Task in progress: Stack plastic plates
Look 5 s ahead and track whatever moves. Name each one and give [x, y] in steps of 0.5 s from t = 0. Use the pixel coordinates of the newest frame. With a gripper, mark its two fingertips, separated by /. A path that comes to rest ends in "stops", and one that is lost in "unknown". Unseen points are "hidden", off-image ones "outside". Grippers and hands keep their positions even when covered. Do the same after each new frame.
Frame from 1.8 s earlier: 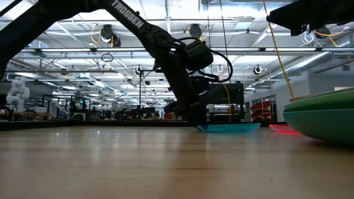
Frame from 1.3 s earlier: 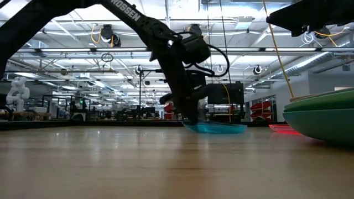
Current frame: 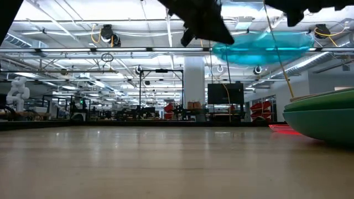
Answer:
translucent blue plate: [263, 48] [300, 46] [317, 54] [322, 68] [327, 83] [329, 88] [329, 88] [329, 88] [329, 88] [335, 88] [335, 88]
robot's left gripper: [230, 42]/[230, 42] [263, 26]/[263, 26] [269, 50]/[269, 50] [275, 64]/[276, 63] [276, 67]/[282, 62] [244, 54]/[250, 51] [185, 27]/[188, 27] outside [154, 4]/[155, 3] [148, 13]/[149, 12] [128, 2]/[128, 1]
robot's right gripper: outside/[265, 1] outside outside outside outside outside outside [254, 26]/[253, 32] [265, 72]/[265, 77] [285, 84]/[286, 87] [260, 79]/[263, 83]

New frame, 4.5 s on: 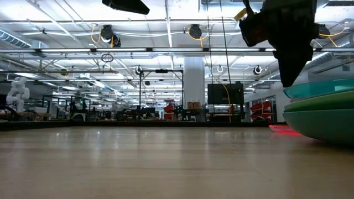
translucent pink plate: [300, 129] [300, 129] [300, 129] [300, 129] [300, 129] [300, 129] [300, 129] [300, 129] [300, 129] [300, 129] [290, 130]
robot's left gripper: [148, 13]/[149, 12] [128, 2]/[128, 1] [125, 7]/[126, 6] [125, 8]/[125, 7] [125, 9]/[125, 7] [124, 9]/[125, 8] [124, 9]/[125, 8] [123, 12]/[123, 11] [120, 17]/[120, 16] stops
robot's right gripper: [285, 84]/[286, 87] [260, 79]/[263, 83] [281, 89]/[284, 92] [298, 87]/[300, 90] [250, 76]/[252, 80] [285, 91]/[287, 94] [293, 88]/[294, 91] [261, 77]/[265, 79] [293, 109]/[295, 108] [287, 129]/[287, 129] [261, 128]/[261, 128]

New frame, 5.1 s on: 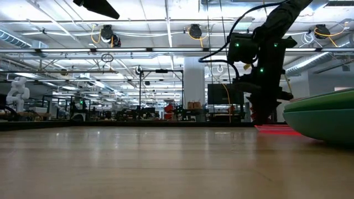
translucent pink plate: [288, 130] [287, 129] [274, 129] [260, 129] [248, 129] [248, 129] [248, 129] [240, 130] [238, 130] [241, 119] [230, 129]
robot's right gripper: [257, 127]/[257, 127] [257, 120]/[257, 120] [262, 127]/[262, 127] [215, 122]/[215, 122] [240, 107]/[241, 108] [257, 111]/[256, 111] [258, 124]/[255, 121] [254, 131]/[255, 131] [246, 130]/[251, 131] [248, 132]/[248, 132] [240, 125]/[240, 125]

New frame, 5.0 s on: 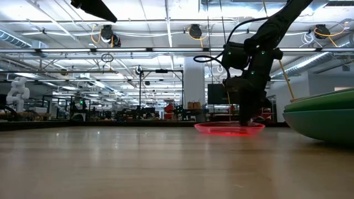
translucent pink plate: [230, 129] [208, 107] [269, 39] [330, 79] [341, 98] hidden hidden hidden hidden hidden hidden
robot's left gripper: [117, 22]/[117, 21] [117, 22]/[117, 21] [117, 22]/[117, 21] [117, 21]/[117, 21] [117, 22]/[117, 21] [117, 22]/[117, 21] [114, 29]/[113, 29] [95, 47]/[94, 46] [111, 7]/[107, 4] [111, 25]/[106, 23] [99, 20]/[93, 17]
robot's right gripper: [240, 125]/[240, 125] [221, 106]/[221, 106] [245, 59]/[245, 59] [346, 80]/[346, 80] [348, 81]/[349, 84] [274, 69]/[275, 74] [223, 15]/[221, 18] [236, 31]/[234, 32] [247, 16]/[246, 18] [253, 11]/[251, 12] [261, 22]/[260, 23]

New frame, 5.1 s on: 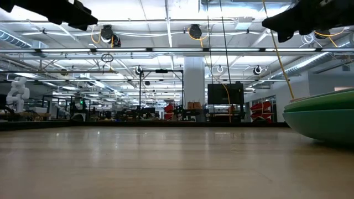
robot's left gripper: [97, 22]/[91, 19] [91, 26]/[86, 24] [87, 37]/[83, 35] [86, 46]/[82, 44] [86, 52]/[81, 49] [90, 58]/[87, 56] stops
robot's right gripper: [263, 21]/[262, 23] [270, 31]/[269, 32] [276, 41]/[274, 42] [277, 42]/[276, 44] [279, 49]/[278, 50] [282, 53]/[280, 54] [282, 50]/[280, 51] stops

